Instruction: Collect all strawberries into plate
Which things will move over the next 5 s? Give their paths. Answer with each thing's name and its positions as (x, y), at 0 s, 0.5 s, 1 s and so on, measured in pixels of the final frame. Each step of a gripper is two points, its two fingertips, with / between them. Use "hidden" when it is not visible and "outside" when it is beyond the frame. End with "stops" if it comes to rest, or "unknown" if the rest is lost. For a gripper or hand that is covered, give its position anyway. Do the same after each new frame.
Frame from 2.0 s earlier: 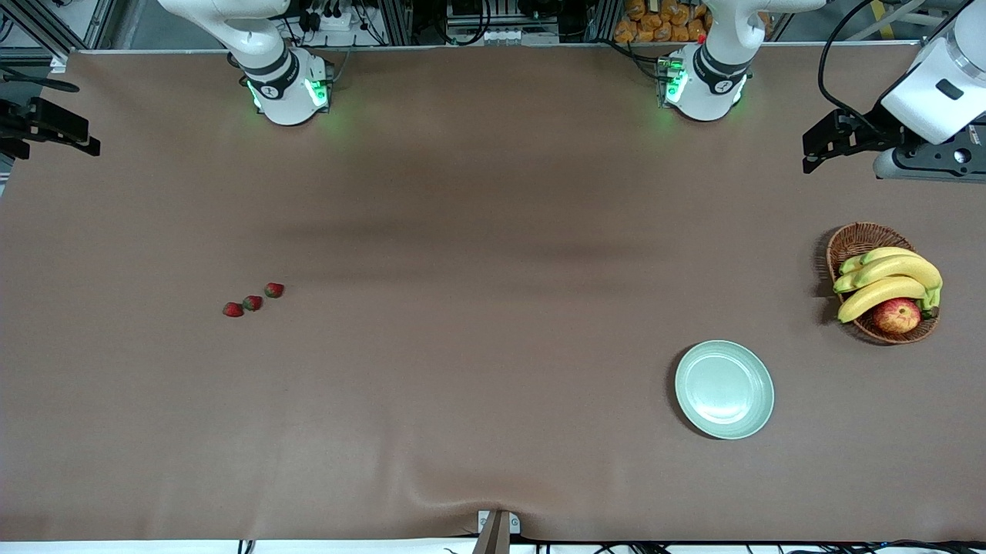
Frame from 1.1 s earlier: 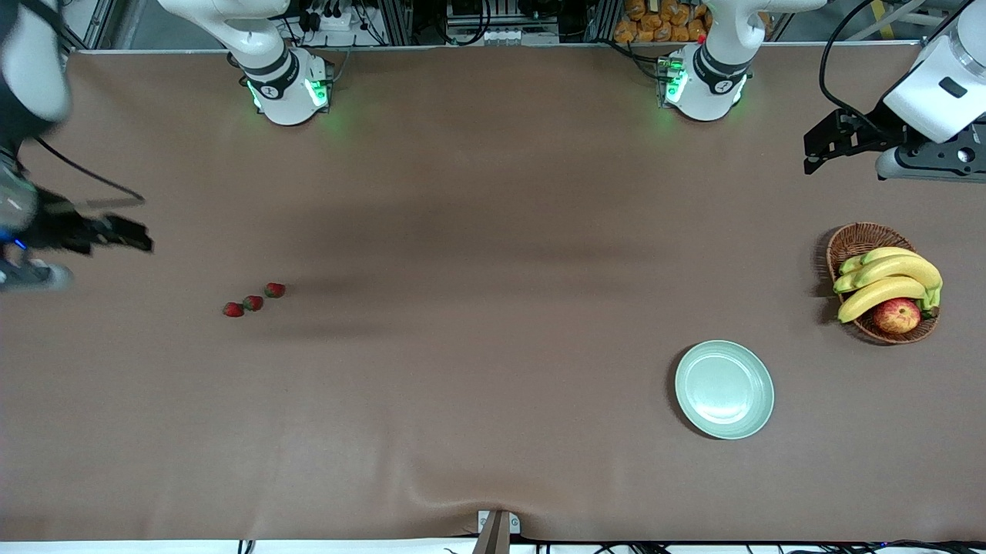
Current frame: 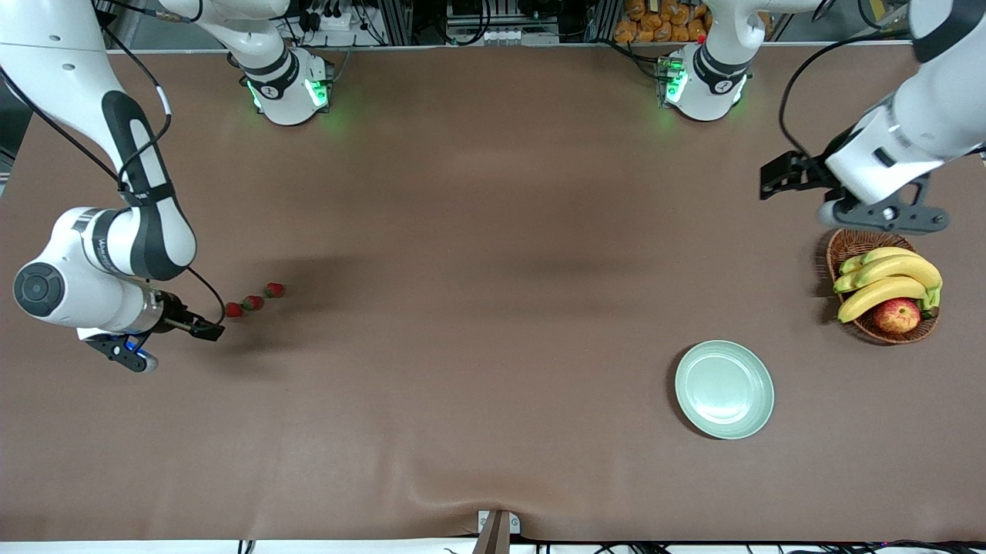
red strawberry: (233, 309) (233, 309) (233, 309) (233, 309) (233, 309) (233, 307) (232, 311) (247, 327) (358, 310) (438, 290) (474, 292)
robot's left gripper: (763, 196)/(822, 202) (684, 237)/(739, 238) (606, 262)/(655, 255) (561, 279)/(606, 266) (547, 297)/(589, 281) (536, 308)/(576, 291) (549, 318)/(588, 300) (537, 316)/(575, 297) (547, 326)/(585, 305) (563, 338)/(599, 315) (561, 337)/(598, 314)
robot's right gripper: (184, 311)/(219, 330) (199, 313)/(226, 339) (206, 307)/(233, 334) (209, 304)/(235, 329) (217, 303)/(236, 322) (226, 304)/(237, 315) (227, 307)/(236, 316) (230, 333)/(240, 342) (349, 312)/(363, 316) (451, 296)/(464, 297) (465, 293)/(478, 293)

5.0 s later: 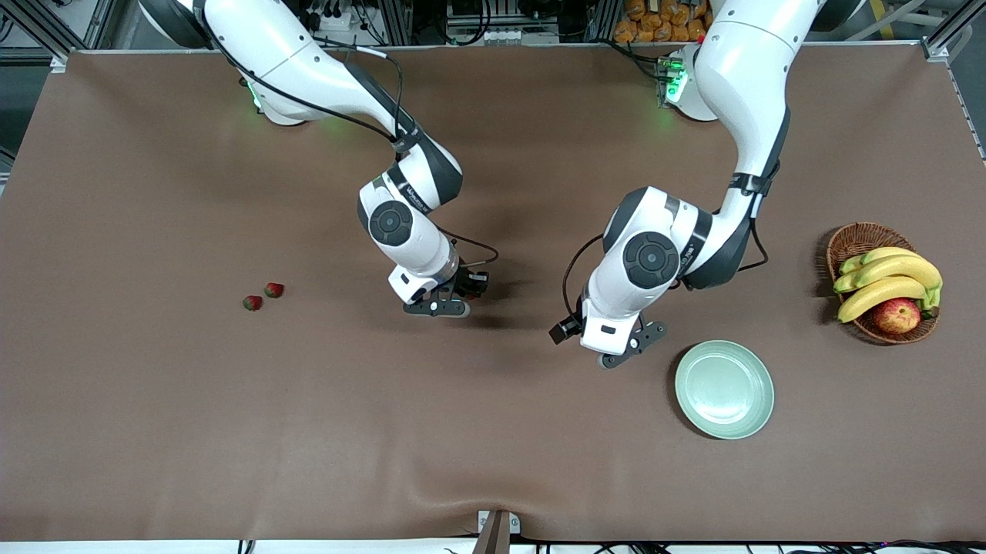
red strawberry: (475, 292) (475, 292) (475, 292) hidden hidden hidden hidden hidden hidden hidden (760, 365)
red strawberry: (253, 303) (253, 303) hidden hidden (253, 303) (253, 303) (253, 303) (253, 303) (253, 302) (253, 302) (258, 325)
robot's left gripper: (561, 337)/(598, 314) (551, 333)/(587, 311) (497, 317)/(533, 297) (466, 311)/(504, 302) (451, 298)/(491, 299) (452, 295)/(492, 297) (457, 298)/(490, 300) (468, 302)/(482, 302) (498, 336)/(511, 332) (635, 385)/(646, 375) (756, 380)/(764, 368)
robot's right gripper: (465, 293)/(478, 293) (442, 303)/(474, 305) (341, 310)/(380, 320) (241, 310)/(281, 319) (221, 295)/(250, 322) (231, 291)/(256, 319) (233, 290)/(257, 317) (238, 291)/(258, 313) (242, 295)/(254, 308) (244, 297)/(252, 306) (238, 328)/(248, 337)

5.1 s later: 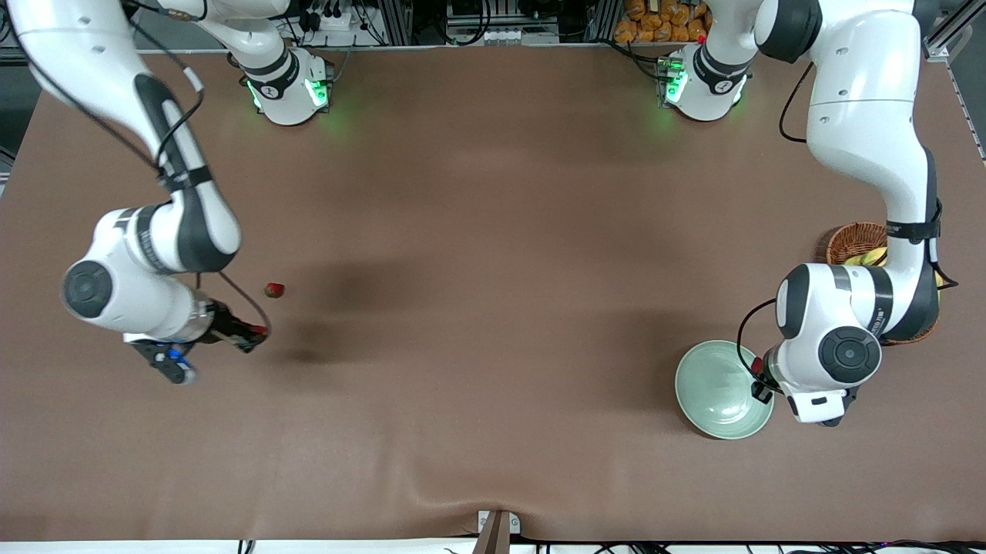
red strawberry: (760, 365) (731, 369) stops
red strawberry: (259, 329) (359, 303) (431, 283) (452, 284) (473, 285) hidden hidden hidden hidden hidden hidden
robot's left gripper: (759, 379)/(766, 366) (731, 390)/(741, 374) (691, 401)/(716, 366) (649, 391)/(676, 358) (580, 364)/(612, 336) (482, 312)/(520, 296) (454, 290)/(494, 282) (458, 286)/(496, 279) (462, 287)/(495, 281) (471, 288)/(484, 286) (550, 360)/(562, 352)
robot's right gripper: (248, 330)/(258, 338) (352, 308)/(366, 312) (457, 287)/(470, 286) (459, 285)/(481, 285) (386, 307)/(428, 311) (272, 311)/(315, 313) (237, 305)/(277, 301) (250, 290)/(288, 287) (252, 287)/(285, 285) (260, 291)/(281, 289) (265, 292)/(277, 292)

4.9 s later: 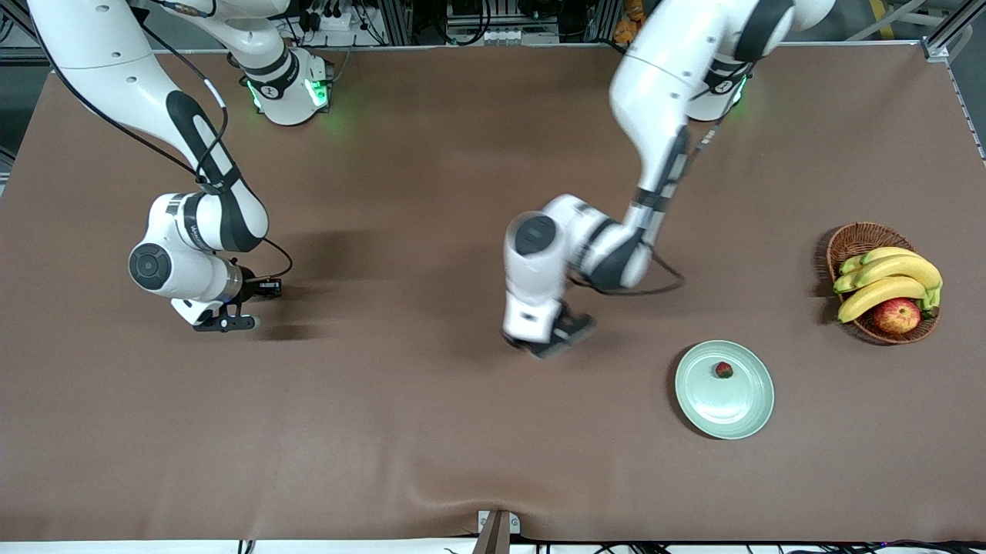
robot's left gripper: (530, 348)/(543, 341) (688, 400)/(696, 387) (744, 401)/(750, 387) (731, 410)/(746, 378) (625, 384)/(653, 351) (534, 338)/(564, 310) (465, 306)/(502, 291) (449, 298)/(488, 294) (446, 289)/(485, 289) (449, 296)/(487, 296) (455, 301)/(477, 301)
robot's right gripper: (265, 292)/(277, 291) (263, 319)/(277, 318) (358, 314)/(371, 312) (439, 300)/(452, 298) (437, 305)/(465, 302) (360, 326)/(399, 328) (204, 281)/(251, 287) (109, 227)/(160, 235) (33, 189)/(93, 191) (20, 184)/(83, 186) (23, 185)/(86, 186)

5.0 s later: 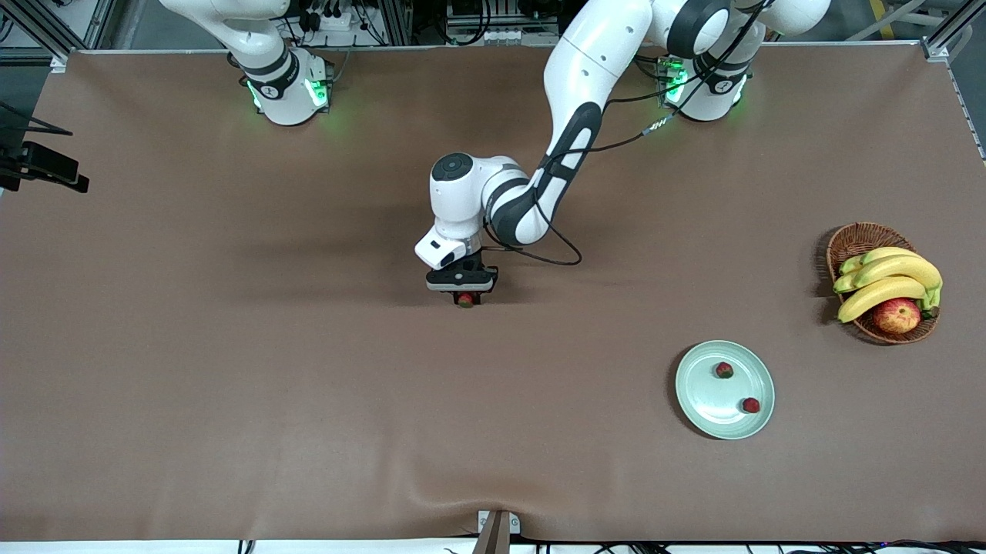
red strawberry: (465, 299) (468, 303) hidden hidden (712, 369) stops
robot's left gripper: (455, 301)/(477, 301) (460, 306)/(474, 305) (546, 360)/(560, 352) (713, 393)/(720, 380) (713, 381)/(720, 365) (744, 402)/(767, 364) (826, 348)/(870, 317) (835, 243)/(895, 229) (809, 197)/(874, 195) stops

